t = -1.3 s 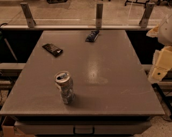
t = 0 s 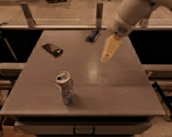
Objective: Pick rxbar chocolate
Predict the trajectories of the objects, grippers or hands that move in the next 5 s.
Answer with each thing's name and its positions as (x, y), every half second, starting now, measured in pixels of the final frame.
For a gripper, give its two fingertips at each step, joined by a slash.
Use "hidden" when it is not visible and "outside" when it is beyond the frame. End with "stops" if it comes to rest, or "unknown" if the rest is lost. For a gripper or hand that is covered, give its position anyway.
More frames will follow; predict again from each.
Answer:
black chocolate RXBAR: (53, 50) (53, 50) (53, 50) (53, 50) (53, 50) (53, 50) (53, 49) (53, 49) (53, 49) (57, 47) (59, 47)
robot gripper with yellow fingers: (104, 61)/(106, 27) (80, 60)/(87, 29) (57, 58)/(68, 31) (45, 57)/(58, 34) (41, 56)/(54, 37) (47, 54)/(55, 44) (51, 52)/(54, 47) (51, 52)/(54, 48) (51, 52)/(54, 48) (54, 50)/(57, 46) (57, 49)/(60, 45)

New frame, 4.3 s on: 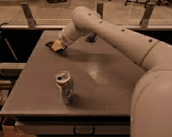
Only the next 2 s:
black chocolate RXBAR: (56, 47) (58, 47) (58, 44) (57, 38) (59, 31)
robot gripper with yellow fingers: (54, 50)/(57, 46) (56, 50)/(59, 46) (55, 47)/(58, 42) (54, 41)/(58, 37) (56, 34)/(59, 30)

